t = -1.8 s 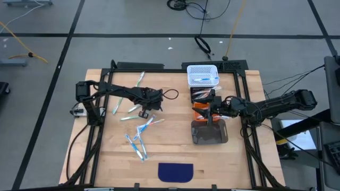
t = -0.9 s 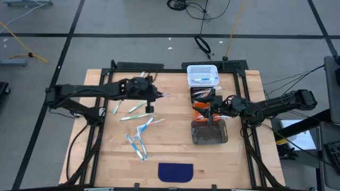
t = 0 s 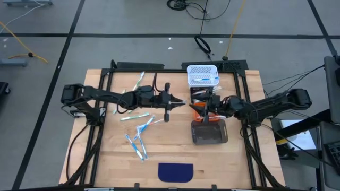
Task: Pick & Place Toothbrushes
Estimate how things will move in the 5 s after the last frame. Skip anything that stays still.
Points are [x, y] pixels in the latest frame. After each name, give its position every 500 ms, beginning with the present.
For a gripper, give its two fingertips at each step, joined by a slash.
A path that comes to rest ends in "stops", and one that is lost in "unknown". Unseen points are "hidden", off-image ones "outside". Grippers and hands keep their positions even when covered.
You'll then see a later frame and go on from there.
red wrapped toothbrush: [177, 103] [183, 105] [184, 105] [193, 105] [202, 105] [207, 106] [210, 107] [212, 109] stops
robot's left gripper: [185, 103]/[185, 103] [188, 104]/[188, 105] [187, 101]/[187, 103] [181, 96]/[182, 102] [179, 100]/[179, 106] [179, 100]/[179, 105] [179, 100]/[179, 105] [179, 100]/[179, 106] [172, 103]/[172, 108] [148, 100]/[150, 104] [136, 102]/[138, 106]
robot's right gripper: [189, 104]/[191, 97] [184, 104]/[185, 99] [184, 102]/[184, 101] [193, 101]/[193, 101] [205, 101]/[205, 101] [206, 103]/[206, 102] [206, 104]/[207, 103] [207, 105]/[210, 99] [210, 102]/[214, 96] [204, 112]/[205, 104] [193, 117]/[193, 109]

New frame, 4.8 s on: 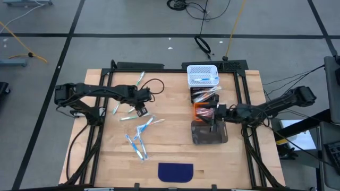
green wrapped toothbrush: [139, 106] [140, 105] [144, 103] [153, 102] [166, 101] [180, 101] [183, 102] [187, 103] [190, 104] [197, 114] [203, 126]
robot's left gripper: [139, 101]/[141, 105] [134, 104]/[136, 108] [135, 108]/[136, 110] [141, 107]/[141, 107] [162, 105]/[162, 105] [177, 106]/[177, 106] [180, 106]/[180, 106] [182, 107]/[182, 108] [182, 106]/[182, 109] [179, 105]/[180, 111] [179, 110]/[180, 116]
robot's right gripper: [196, 115]/[197, 106] [190, 118]/[191, 110] [190, 118]/[191, 110] [190, 119]/[191, 111] [190, 119]/[191, 111] [189, 115]/[190, 107] [186, 108]/[188, 100] [185, 104]/[186, 101] [186, 104]/[186, 103] [195, 114]/[195, 113] [204, 130]/[204, 130]

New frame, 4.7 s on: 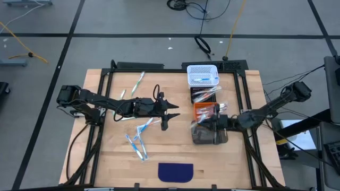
green wrapped toothbrush: [200, 120] [205, 130] [204, 130] [202, 131] [200, 135] [198, 137] stops
robot's left gripper: [179, 108]/[180, 114] [179, 110]/[180, 116] [179, 110]/[180, 116] [179, 109]/[180, 116] [179, 109]/[180, 116] [175, 110]/[176, 116] [148, 88]/[151, 92] [136, 83]/[140, 86] [134, 84]/[138, 87] [134, 88]/[137, 90] [135, 88]/[135, 88]
robot's right gripper: [198, 123]/[198, 122] [206, 131]/[206, 130] [204, 130]/[204, 130] [204, 130]/[205, 128] [205, 131]/[207, 124] [209, 129]/[209, 123] [198, 129]/[198, 122] [193, 130]/[193, 124] stops

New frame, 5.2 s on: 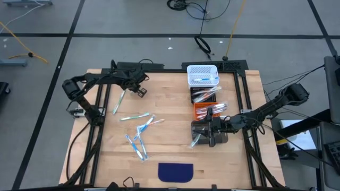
green wrapped toothbrush: [137, 83] [152, 83] [165, 94] [172, 109] [181, 113] [185, 113] [185, 111] [190, 111] [195, 111] [196, 112] [199, 112]
robot's left gripper: [136, 88]/[136, 88] [147, 87]/[147, 87] [163, 98]/[163, 99] [171, 112]/[171, 113] [180, 117]/[180, 117] [183, 117]/[183, 117] [183, 115]/[183, 115] [186, 114]/[186, 115] [192, 116]/[192, 117] [192, 115]/[192, 117] [187, 114]/[187, 117]
robot's right gripper: [193, 130]/[193, 124] [193, 130]/[193, 124] [193, 130]/[193, 123] [192, 122]/[192, 116] [192, 119]/[192, 113] [191, 116]/[191, 110] [191, 115]/[191, 110] [191, 115]/[191, 110] [190, 116]/[191, 111] [191, 114]/[191, 113] [193, 112]/[193, 111]

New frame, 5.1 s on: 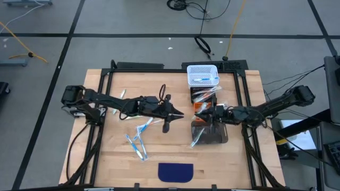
green wrapped toothbrush: [199, 112] [205, 120] [208, 120] [206, 123] [204, 125] [201, 128] stops
robot's left gripper: [184, 114]/[184, 117] [178, 117]/[178, 120] [178, 117]/[178, 120] [176, 118]/[176, 120] [176, 118]/[176, 120] [176, 118]/[176, 121] [171, 116]/[171, 118] [147, 99]/[148, 101] [134, 95]/[135, 96] [122, 97]/[124, 98] [117, 99]/[121, 101]
robot's right gripper: [195, 113]/[195, 113] [203, 121]/[203, 120] [206, 121]/[206, 120] [205, 124]/[205, 124] [205, 126]/[206, 124] [205, 128]/[206, 123] [202, 130]/[202, 124] [198, 133]/[198, 128] [196, 134]/[195, 129] stops

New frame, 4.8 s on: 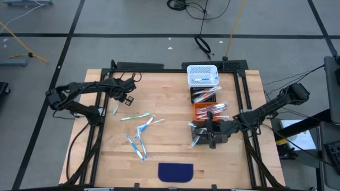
green wrapped toothbrush: [120, 102] [120, 102] [120, 102] [120, 102] [121, 102] [146, 94] [164, 105] [176, 111] [183, 111] [187, 113] [191, 114]
robot's left gripper: [118, 98]/[121, 99] [117, 99]/[122, 102] [118, 100]/[122, 102] [118, 102]/[122, 104] [123, 100]/[123, 100] [148, 94]/[148, 94] [168, 103]/[168, 103] [180, 111]/[180, 111] [186, 111]/[186, 111] [186, 111]/[186, 112] [185, 108]/[185, 113]
robot's right gripper: [195, 134]/[195, 129] [195, 134]/[195, 129] [195, 134]/[195, 129] [195, 134]/[194, 129] [195, 134]/[194, 129] [191, 126]/[192, 121] [187, 115]/[188, 110] [186, 109]/[187, 105] [186, 109]/[187, 104] [186, 109]/[186, 108] [187, 108]/[188, 108]

